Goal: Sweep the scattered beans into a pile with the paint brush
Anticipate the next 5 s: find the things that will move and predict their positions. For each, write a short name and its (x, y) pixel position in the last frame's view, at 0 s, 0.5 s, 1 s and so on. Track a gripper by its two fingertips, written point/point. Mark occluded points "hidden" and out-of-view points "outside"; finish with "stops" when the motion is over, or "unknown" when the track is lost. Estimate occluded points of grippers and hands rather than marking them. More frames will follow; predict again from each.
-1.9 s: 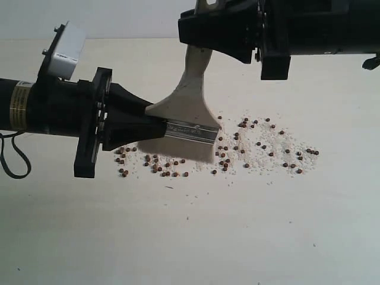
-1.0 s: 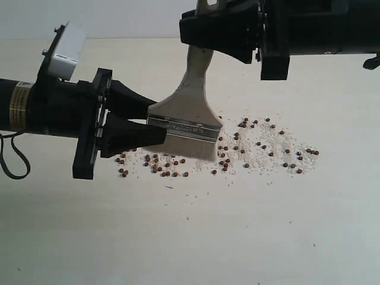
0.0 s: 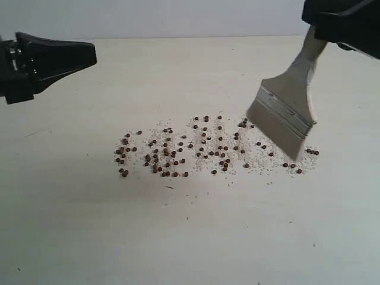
wooden-handled paint brush: (294, 94) (274, 110) (343, 100) (378, 101) (375, 90) (305, 65) (208, 76) (116, 114) (115, 135) (110, 134) (105, 133)
brown beans and white grains: (213, 148) (213, 148) (213, 148) (213, 148) (213, 148) (213, 148) (213, 148) (213, 148) (214, 148) (224, 149) (233, 149)
right gripper: (304, 14)/(311, 9) (288, 25)/(296, 18) (365, 36)/(374, 31) outside outside (344, 5)/(349, 0) (243, 31)/(252, 24) (137, 72)/(150, 71) (129, 100)/(141, 100) (122, 98)/(134, 98) (114, 95)/(127, 95)

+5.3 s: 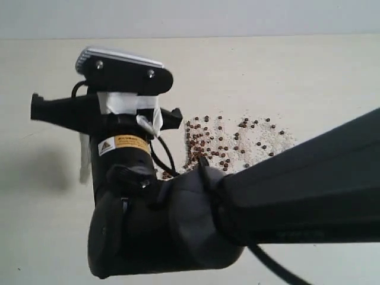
wooden-handled paint brush: (102, 132) (133, 135) (163, 139) (234, 132) (315, 124) hidden hidden (323, 125) (272, 117) (320, 132) (351, 147)
brown beans and white grains: (239, 149) (239, 149) (239, 149) (239, 149) (239, 149) (239, 149) (239, 149) (237, 149) (222, 149) (218, 149) (218, 149)
right gripper: (110, 94)/(123, 94) (130, 96)/(143, 96) (149, 98)/(162, 98) (227, 92)/(240, 91) (320, 84)/(333, 83) outside outside (329, 76)/(340, 75) (279, 71)/(292, 69) (332, 87)/(338, 83) (365, 99)/(371, 96)

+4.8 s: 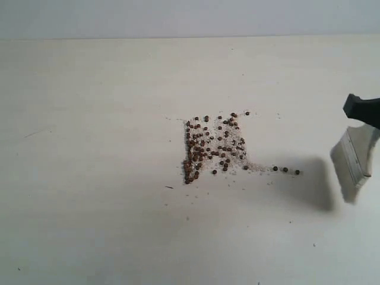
wooden-handled paint brush: (363, 145) (333, 150) (304, 146) (276, 138) (276, 126) (271, 120) (244, 124) (211, 147) (216, 161) (201, 159) (205, 143)
right gripper: (379, 100)/(379, 95) (344, 98)/(359, 98) (316, 92)/(333, 93) (289, 85)/(306, 85) (288, 71)/(304, 71) (269, 64)/(285, 60) (223, 74)/(236, 64) (174, 112)/(180, 97) (181, 120)/(184, 108) (179, 114)/(182, 105) (186, 98)/(190, 91)

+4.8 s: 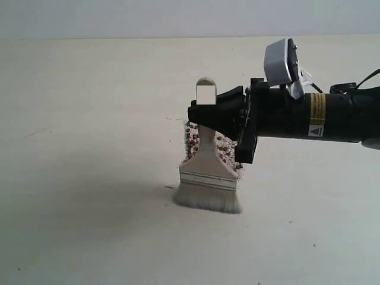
wooden-handled paint brush: (207, 158) (202, 119) (238, 76) (268, 72) (258, 90) (231, 96) (216, 75) (211, 76) (214, 92) (216, 86) (209, 71)
right gripper: (189, 114)/(192, 107) (183, 75)/(186, 68) (219, 25)/(226, 20) (253, 25)/(262, 21) (242, 48)/(251, 44) (212, 56)/(218, 51) (199, 35)/(203, 28) (196, 37)/(198, 30) (198, 55)/(200, 49) (199, 47)/(201, 41) (223, 15)/(230, 11)

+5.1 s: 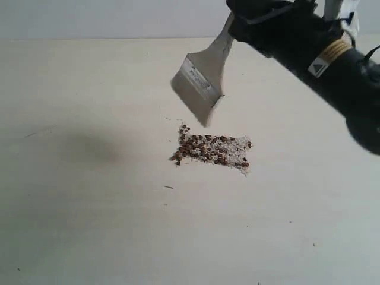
wooden-handled paint brush: (208, 68) (175, 116) (184, 125) (198, 104) (212, 75) (236, 71) (192, 83) hidden hidden hidden hidden
right gripper: (229, 7)/(237, 5) (185, 61)/(198, 60) (191, 76)/(203, 76) (202, 56)/(215, 56) (223, 25)/(236, 25) (253, 17)/(265, 17) (210, 33)/(222, 37) (183, 51)/(195, 55) (180, 64)/(192, 67) (170, 55)/(182, 57) (190, 16)/(205, 19)

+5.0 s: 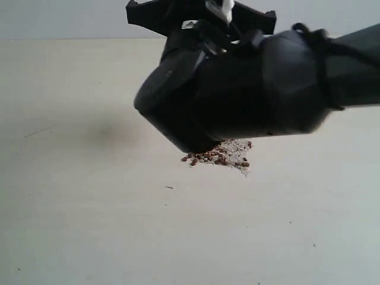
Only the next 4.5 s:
wooden-handled paint brush: hidden (278, 119) (293, 101) (308, 82) (324, 64) (287, 58) (246, 54) (205, 49) (202, 61) (201, 74)
right gripper: (185, 13)/(199, 15) (263, 65)/(278, 63) (290, 50)/(305, 48) (314, 30)/(328, 29) (337, 10)/(351, 10) (290, 7)/(301, 6) (239, 5)/(245, 3) (187, 3)/(190, 0) (181, 15)/(182, 11) (177, 29)/(178, 23)

